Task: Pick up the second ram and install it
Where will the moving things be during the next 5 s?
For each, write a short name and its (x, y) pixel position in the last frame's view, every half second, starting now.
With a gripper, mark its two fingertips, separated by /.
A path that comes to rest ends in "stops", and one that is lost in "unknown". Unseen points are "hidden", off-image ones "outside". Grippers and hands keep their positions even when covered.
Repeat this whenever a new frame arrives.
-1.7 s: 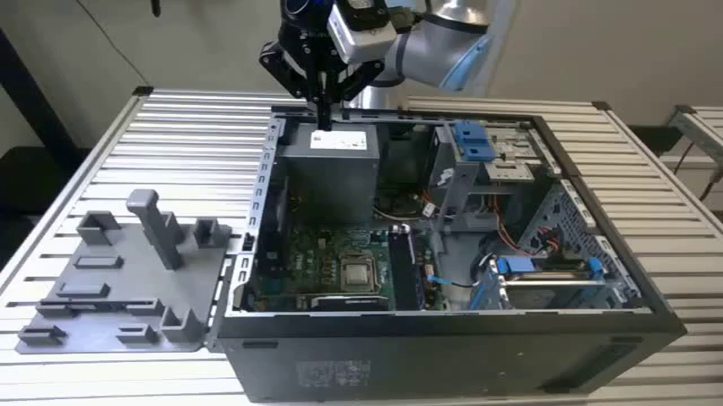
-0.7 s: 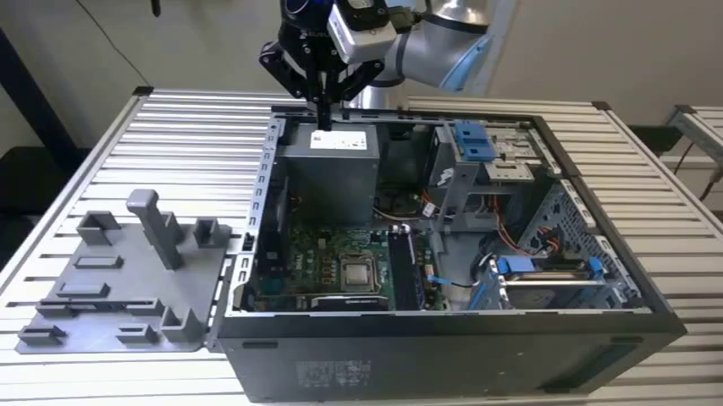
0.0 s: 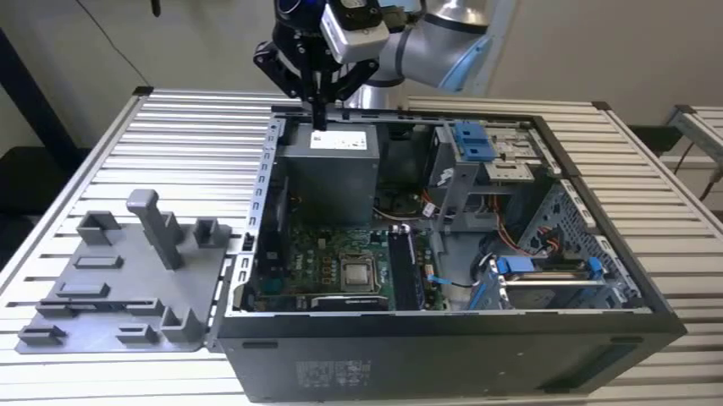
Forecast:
gripper: (322, 125)/(322, 125) (316, 125)/(315, 125) (305, 125)/(304, 125) (292, 125)/(292, 125) (280, 125)/(280, 125) (268, 125)/(268, 125) (258, 125)/(257, 125) (247, 125)/(247, 125) (238, 125)/(237, 125) (227, 125)/(227, 125) (217, 125)/(216, 125)

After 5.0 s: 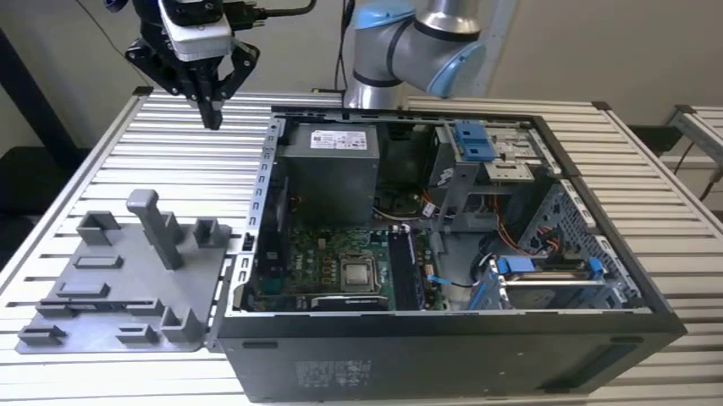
gripper: (217, 125)/(216, 125) (207, 125)/(206, 125) (195, 125)/(195, 125) (181, 125)/(181, 125) (165, 125)/(165, 125) (149, 124)/(149, 124) (135, 124)/(134, 124) (126, 125)/(126, 125) (122, 125)/(121, 125) (115, 125)/(114, 125) (102, 125)/(102, 125)

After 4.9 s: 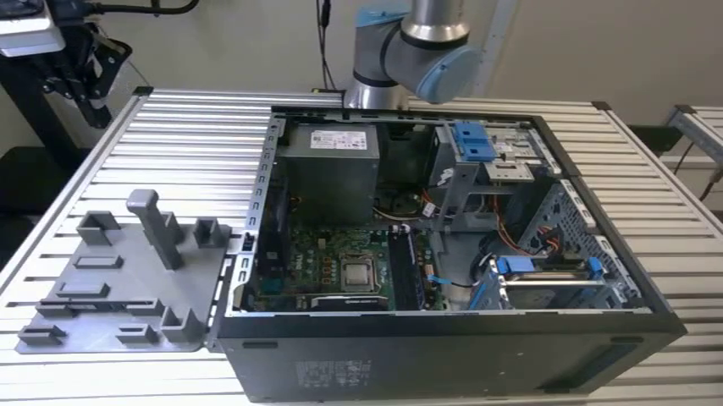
gripper: (105, 125)/(104, 125) (93, 125)/(92, 125) (83, 125)/(83, 125) (81, 126)/(80, 126) (79, 126)/(79, 126) (79, 127)/(78, 127) (76, 131)/(76, 131) (72, 137)/(71, 137) (67, 144)/(67, 144) (62, 151)/(61, 151) (56, 159)/(55, 159)

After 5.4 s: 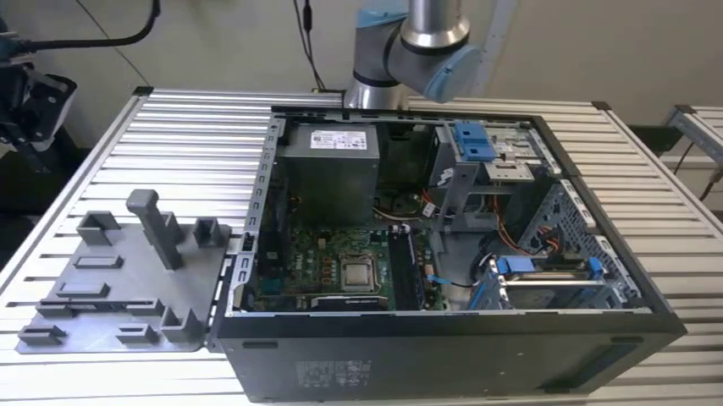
gripper: (51, 166)/(50, 166) (45, 175)/(44, 175) (38, 184)/(38, 184) (32, 192)/(31, 192) stops

